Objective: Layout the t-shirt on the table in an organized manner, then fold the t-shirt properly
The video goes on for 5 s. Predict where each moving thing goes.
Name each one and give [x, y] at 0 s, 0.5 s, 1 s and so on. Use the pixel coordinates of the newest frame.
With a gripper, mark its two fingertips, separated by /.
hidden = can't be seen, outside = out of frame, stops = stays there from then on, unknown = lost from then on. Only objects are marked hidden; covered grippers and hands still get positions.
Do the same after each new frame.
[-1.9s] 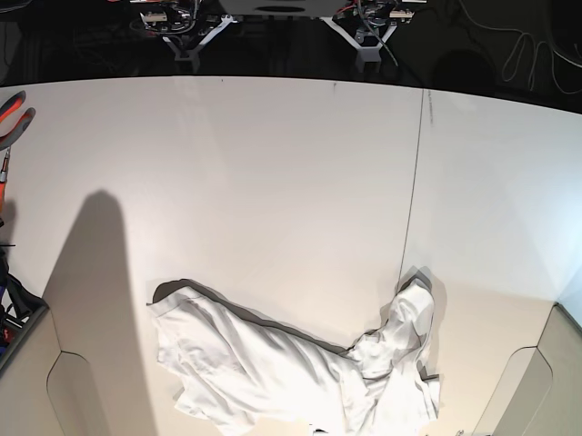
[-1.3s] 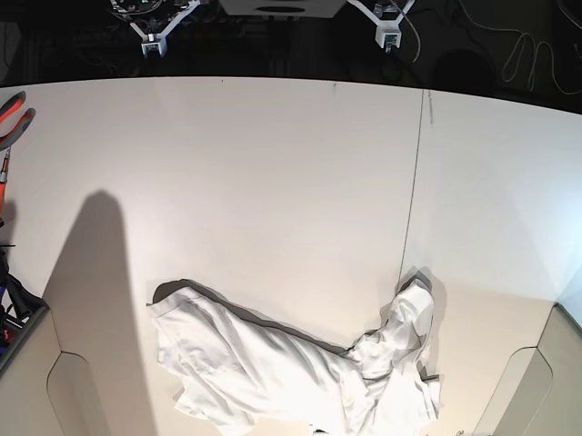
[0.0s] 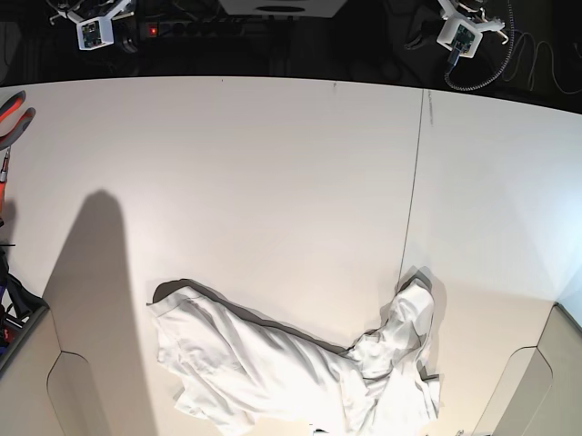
white t-shirt: [302, 371] [302, 371] [302, 371] [302, 371] [302, 371] [292, 362] [256, 338] stops
robot's left gripper: [409, 46]/[407, 45] [409, 127]/[407, 126] [407, 242]/[405, 241] [425, 253]/[405, 249] [426, 266]/[406, 261] [425, 262]/[406, 257] [438, 264]/[418, 258] [442, 290]/[422, 285] [449, 330]/[430, 329] [412, 344]/[387, 338] [385, 361]/[359, 356]
robot's right gripper: [133, 40]/[132, 40] [122, 136]/[121, 136] [117, 253]/[101, 255] [127, 330]/[101, 329] [176, 305]/[170, 304] [156, 297]/[153, 297] [97, 282]/[94, 282] [128, 283]/[110, 284] [193, 298]/[174, 299] [213, 276]/[194, 282] [211, 270]/[192, 275]

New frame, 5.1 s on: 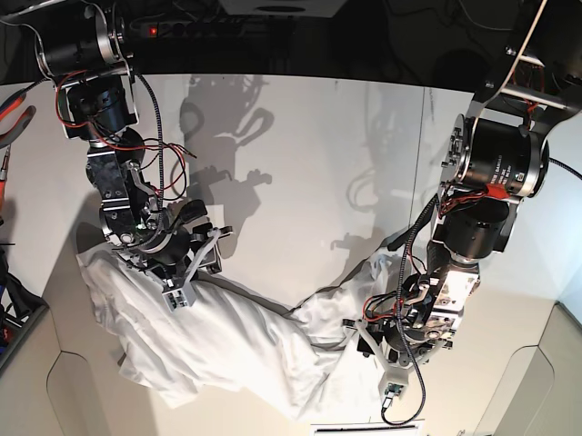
white t-shirt: [253, 336] [253, 336] [253, 336] [253, 336] [252, 336] [251, 336] [242, 330] [235, 321] [247, 309] stops
robot's left gripper: [391, 354]/[366, 349] [372, 335]/[371, 335] [361, 338]/[360, 338] [395, 343]/[376, 341] [382, 335]/[362, 335] [350, 340]/[348, 340] [321, 320]/[320, 320] [316, 332]/[316, 332] [363, 284]/[356, 282] [445, 347]/[432, 345] [418, 349]/[404, 347]
robot's right gripper: [212, 270]/[193, 275] [212, 270]/[192, 276] [208, 270]/[189, 276] [212, 271]/[193, 276] [212, 271]/[193, 276] [212, 271]/[193, 276] [212, 271]/[193, 276] [212, 271]/[193, 276] [210, 271]/[191, 276] [235, 306]/[215, 312] [239, 336]/[239, 336]

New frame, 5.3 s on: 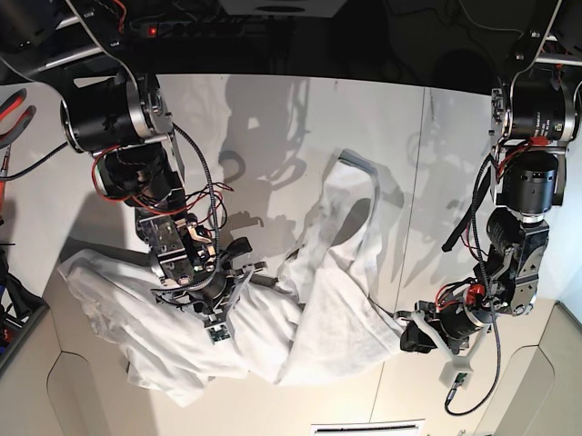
white t-shirt: [249, 306] [243, 291] [230, 259] [230, 259] [230, 259] [231, 258] [253, 279] [252, 302] [229, 298] [249, 272] [266, 249]
robot's left gripper: [418, 344]/[404, 342] [445, 330]/[430, 328] [446, 299]/[425, 299] [409, 299]/[390, 304] [394, 300]/[374, 304] [381, 309]/[379, 309] [378, 401]/[376, 402] outside [378, 331]/[377, 330] [395, 195]/[394, 194] [436, 133]/[435, 132]
robot's right gripper: [227, 302]/[227, 302] [208, 267]/[207, 267] [186, 245]/[186, 245] [189, 246]/[189, 246] [190, 246]/[190, 246] [201, 253]/[190, 255] [200, 335]/[188, 338] [169, 350]/[155, 353] [146, 358]/[133, 357] [140, 300]/[131, 299] [118, 287]/[115, 287]

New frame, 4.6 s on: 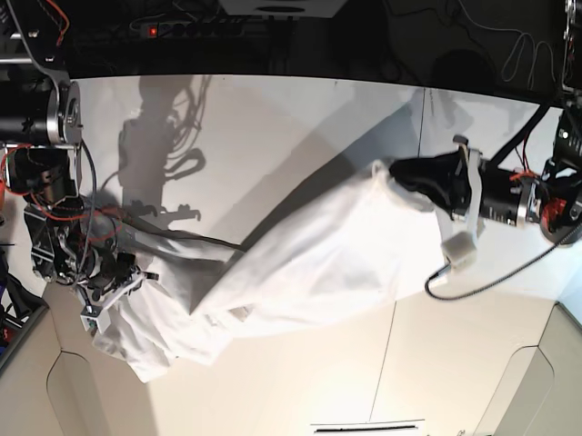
white t-shirt: [256, 267] [268, 244] [270, 237] [273, 233] [274, 232] [274, 232] [279, 235] [291, 234] [296, 233] stops
robot's left gripper: [400, 171]/[399, 169] [444, 130]/[443, 129] [483, 199]/[477, 190] [484, 251]/[476, 246] [444, 192]/[436, 187] [395, 137]/[392, 134] [443, 134]/[441, 133] [508, 156]/[507, 155] [511, 200]/[510, 200] [511, 201]/[510, 201] [505, 203]/[503, 202]
robot's right gripper: [137, 285]/[131, 285] [113, 290]/[110, 290] [122, 318]/[102, 317] [110, 320]/[90, 320] [72, 257]/[55, 253] [72, 230]/[71, 230] [73, 222]/[72, 222] [99, 192]/[98, 192] [92, 258]/[91, 258] [108, 195]/[91, 200] [114, 244]/[98, 250]

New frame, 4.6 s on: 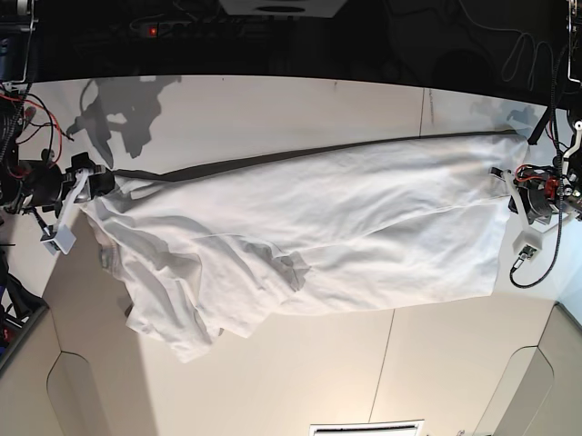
white t-shirt: [296, 234] [296, 234] [296, 234] [296, 234] [296, 234] [296, 234] [296, 222] [291, 206] stops
robot's left gripper: [511, 201]/[510, 201] [504, 203]/[503, 202] [493, 201]/[491, 200] [485, 220]/[484, 219] [435, 231]/[433, 231] [439, 197]/[437, 197] [438, 171]/[437, 171] [439, 215]/[426, 207] stops
robot's right gripper: [109, 187]/[92, 192] [111, 245]/[103, 248] [98, 174]/[98, 174] [116, 228]/[115, 228] [145, 224]/[144, 224] [145, 195]/[144, 195] [141, 163]/[140, 163] [128, 262]/[115, 265] [126, 330]/[113, 326] [106, 283]/[93, 280] [130, 302]/[129, 301]

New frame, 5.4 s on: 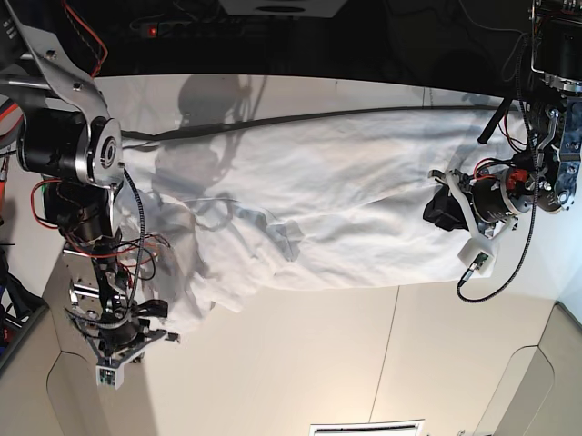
robot's left gripper: [439, 218]/[426, 211] [440, 219]/[426, 212] [440, 219]/[426, 211] [445, 219]/[431, 211] [445, 219]/[431, 211] [445, 219]/[431, 211] [445, 221]/[431, 213] [457, 239]/[443, 233] [472, 244]/[457, 239] stops
robot's right gripper: [133, 356]/[132, 355] [171, 380]/[147, 380] [177, 310]/[154, 313] [164, 320]/[141, 323] [143, 300]/[123, 295] [139, 288]/[119, 284] [149, 264]/[129, 260] [139, 260]/[138, 259] [121, 281]/[104, 278] [129, 261]/[113, 258] [129, 258]/[128, 258]

